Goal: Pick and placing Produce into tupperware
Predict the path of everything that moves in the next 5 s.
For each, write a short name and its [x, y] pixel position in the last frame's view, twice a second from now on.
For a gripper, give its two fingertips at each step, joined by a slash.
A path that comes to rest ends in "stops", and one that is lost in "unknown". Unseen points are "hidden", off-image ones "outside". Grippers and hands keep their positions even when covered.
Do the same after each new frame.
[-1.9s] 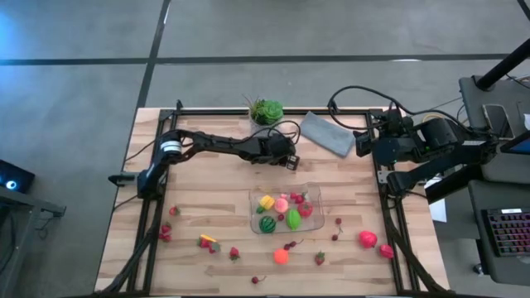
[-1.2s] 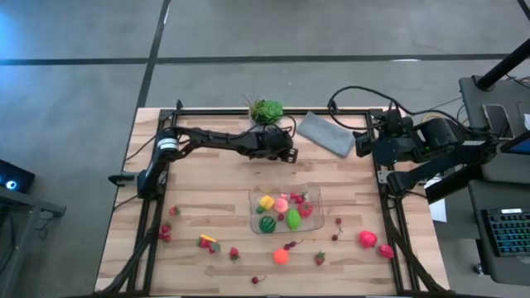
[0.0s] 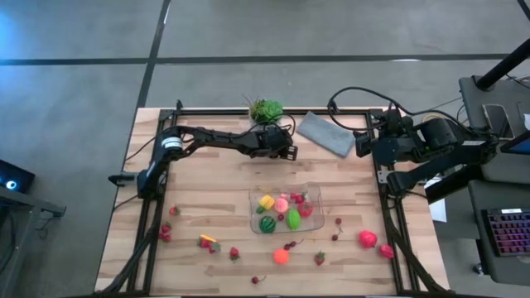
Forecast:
robot's left gripper: [280, 149]/[284, 150] [280, 149]/[284, 150] [277, 150]/[282, 151] [277, 153]/[281, 154] [274, 156]/[279, 158] [272, 157]/[276, 159] [272, 157]/[275, 158] [277, 158]/[278, 159] [286, 154]/[287, 155] [285, 197]/[286, 198] [279, 216]/[285, 224]
robot's right gripper: [354, 132]/[373, 124] [354, 132]/[373, 124] [354, 132]/[373, 124] [354, 132]/[373, 124] [354, 132]/[373, 124] [354, 131]/[373, 124] [354, 131]/[373, 123] [354, 131]/[373, 123] [353, 132]/[372, 124] [343, 151]/[361, 141] [338, 174]/[355, 161]

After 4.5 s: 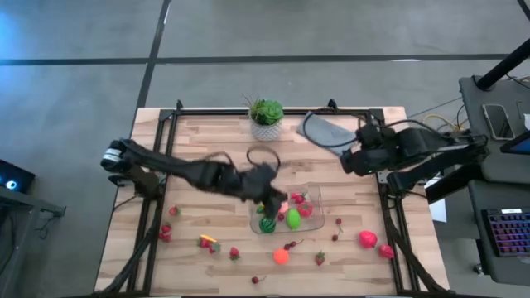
dark red cherry: [338, 221] [338, 221] [338, 221] [338, 221] [338, 221] hidden hidden hidden hidden hidden [312, 204]
robot's left gripper: [285, 197]/[286, 198] [279, 216]/[285, 224] [274, 222]/[279, 232] stops
robot's right gripper: [343, 151]/[361, 141] [338, 174]/[355, 161] [356, 216]/[367, 199] [340, 228]/[350, 214] [341, 225]/[350, 212] [335, 225]/[346, 214] [337, 228]/[346, 220] [340, 224]/[347, 219] [342, 223]/[345, 220] [335, 222]/[339, 220] [317, 208]/[321, 204]

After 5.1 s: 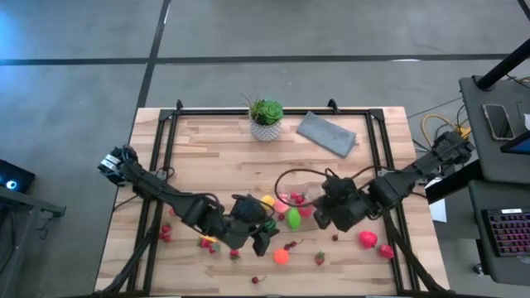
red strawberry: [234, 253] [234, 253] hidden [234, 253] [234, 253] [234, 253] [234, 253] [240, 247] [254, 230] [268, 214] [273, 212]
robot's left gripper: [272, 220]/[278, 229] [271, 221]/[277, 231] [238, 254]/[241, 267] [231, 255]/[232, 268] [229, 252]/[237, 261] [230, 251]/[239, 255] [230, 252]/[240, 256] [232, 252]/[238, 255] [250, 232]/[254, 236] [269, 207]/[274, 212] [266, 207]/[276, 221]
robot's right gripper: [314, 204]/[319, 200] [316, 204]/[325, 195] [330, 206]/[339, 197] [329, 203]/[339, 194] [330, 203]/[340, 194] [330, 203]/[340, 195] [330, 204]/[340, 195] [330, 203]/[340, 195] [331, 204]/[340, 195] [331, 205]/[341, 196] [348, 217]/[358, 207]

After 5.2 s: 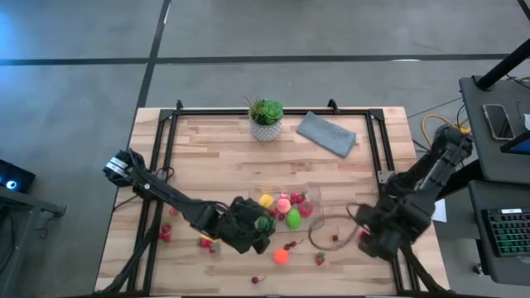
red pomegranate: [368, 239] [368, 239] [367, 239] [365, 239] [365, 239] [365, 239] [363, 237] [356, 231] [338, 222] [317, 211] [296, 200]
robot's left gripper: [265, 214]/[275, 229] [263, 217]/[273, 232] [265, 218]/[274, 233] [266, 220]/[275, 235] [266, 221]/[276, 236] [267, 222]/[277, 237] [267, 222]/[277, 237] [268, 222]/[277, 237] [267, 222]/[276, 237] [260, 228]/[270, 242] [260, 228]/[271, 241]
robot's right gripper: [361, 235]/[367, 222] [371, 241]/[382, 229] [367, 245]/[383, 233] [360, 246]/[375, 234] [356, 245]/[365, 227] [359, 243]/[366, 224] [361, 242]/[367, 226] [353, 242]/[361, 227] [322, 215]/[332, 199] [299, 204]/[309, 190] [300, 204]/[312, 189]

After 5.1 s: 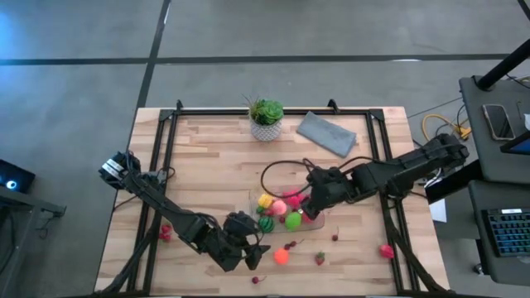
robot's left gripper: [260, 232]/[270, 246] [266, 226]/[274, 241] [242, 184]/[252, 196] [205, 194]/[214, 207] [185, 199]/[192, 214] [178, 201]/[184, 216] [173, 203]/[180, 217] [169, 207]/[175, 218] [171, 210]/[175, 217] [178, 210]/[180, 215] [227, 177]/[228, 183]
robot's right gripper: [300, 202]/[313, 187] [313, 183]/[326, 170] [322, 192]/[336, 179] [313, 185]/[325, 172] [307, 168]/[320, 158] [304, 166]/[318, 158] [302, 165]/[315, 157] [302, 164]/[316, 158] [302, 164]/[315, 157] [302, 163]/[315, 157] [302, 167]/[316, 162]

